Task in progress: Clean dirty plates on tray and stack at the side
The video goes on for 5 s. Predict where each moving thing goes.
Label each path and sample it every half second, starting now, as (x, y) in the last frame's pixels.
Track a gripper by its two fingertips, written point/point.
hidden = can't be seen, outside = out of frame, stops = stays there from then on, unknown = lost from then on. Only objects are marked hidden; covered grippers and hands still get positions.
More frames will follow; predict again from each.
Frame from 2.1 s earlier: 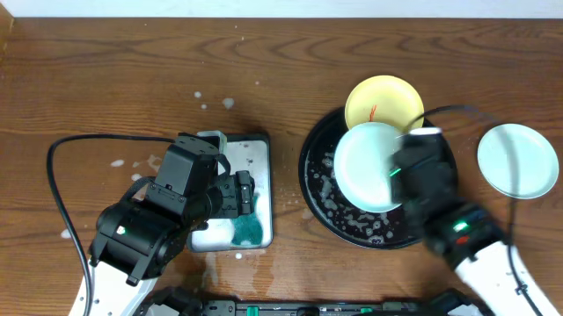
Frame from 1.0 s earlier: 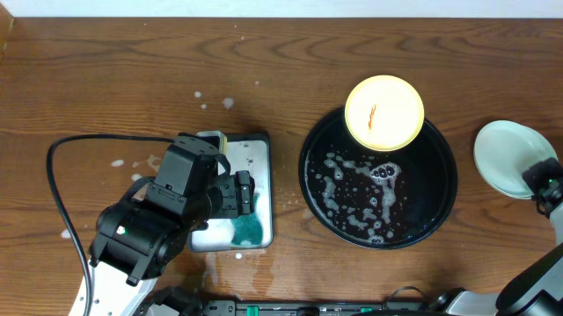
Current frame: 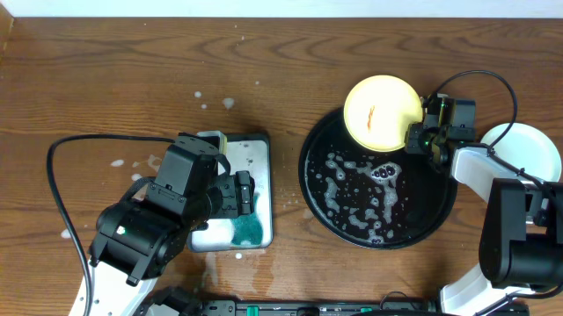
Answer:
yellow plate: (383, 113) (379, 137) (376, 161) (372, 184) (370, 184) (368, 184) (362, 185) (354, 187) (351, 188) (350, 189) (349, 192)
green and yellow sponge: (247, 221) (247, 221) (247, 221) (247, 221) (260, 204) (273, 186) (309, 185) (347, 191) (335, 185) (351, 184) (339, 193)
robot's left gripper: (209, 181)/(251, 182) (209, 181)/(251, 182) (208, 187)/(249, 188) (226, 215)/(253, 211) (244, 213)/(246, 213) (249, 188)/(251, 188) (319, 164)/(321, 165) (350, 185)/(352, 185) (315, 178)/(317, 179) (362, 180)/(364, 180) (330, 198)/(332, 198)
robot's right gripper: (411, 131)/(417, 132) (422, 149)/(422, 149) (407, 188)/(416, 193) (404, 181)/(416, 183) (414, 184)/(428, 187) (407, 182)/(422, 185) (401, 184)/(401, 184) (390, 188)/(390, 188) stops

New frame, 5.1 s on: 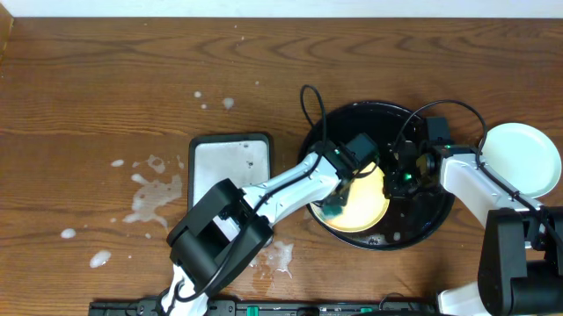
yellow plate: (349, 193) (349, 193) (349, 193) (348, 192) (348, 192) (350, 191) (368, 165) (381, 147) (379, 152) (380, 152) (389, 144)
green and yellow sponge: (337, 195) (338, 195) (338, 195) (316, 185) (275, 176) (230, 189) stops
robot's left gripper: (320, 193)/(322, 194) (338, 169)/(340, 169) (359, 189)/(361, 190) (316, 174)/(318, 174) (253, 155)/(259, 155) (217, 179)/(236, 177) (200, 177)/(238, 173) stops
robot's right gripper: (387, 191)/(387, 191) (384, 191)/(384, 191) (386, 190)/(386, 190) (386, 191)/(386, 191) (384, 189)/(390, 190) (390, 188)/(390, 188) (416, 154)/(416, 154) (409, 150)/(409, 150) (404, 152)/(404, 152) (405, 151)/(405, 151) (414, 148)/(414, 148)

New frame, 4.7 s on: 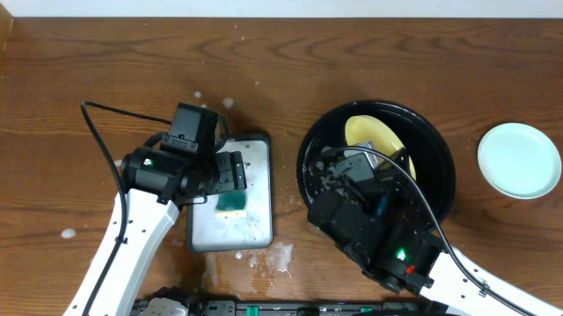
yellow plate: (380, 152) (394, 139) (402, 134) (471, 133) (514, 154) (520, 159) stops
robot's left gripper: (200, 177)/(239, 173) (200, 177)/(239, 173) (200, 177)/(239, 173) (200, 177)/(239, 173) (200, 177)/(239, 173) (200, 177)/(239, 173) (200, 177)/(239, 173) (200, 177)/(239, 173) (200, 177)/(239, 173) (200, 177)/(239, 173) (173, 129)/(215, 127)
robot's right gripper: (404, 151)/(404, 151) (429, 144)/(429, 144) (435, 143)/(435, 143) (515, 145)/(515, 145) (560, 180)/outside (464, 108)/(476, 114) (379, 227)/(415, 181) (398, 206)/(449, 182) (390, 188)/(438, 169) (385, 194)/(431, 174) (385, 194)/(431, 174)

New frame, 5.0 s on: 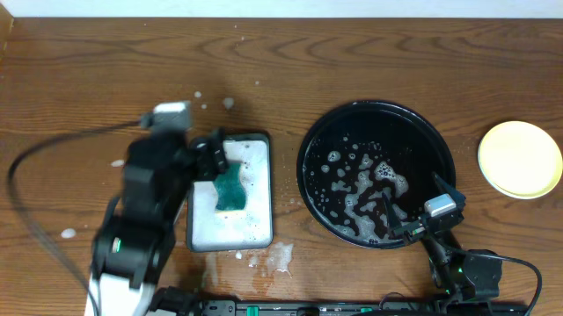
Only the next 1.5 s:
robot's left gripper: (173, 129)/(215, 127) (143, 178)/(183, 172) (150, 183)/(187, 177) (150, 183)/(187, 177)

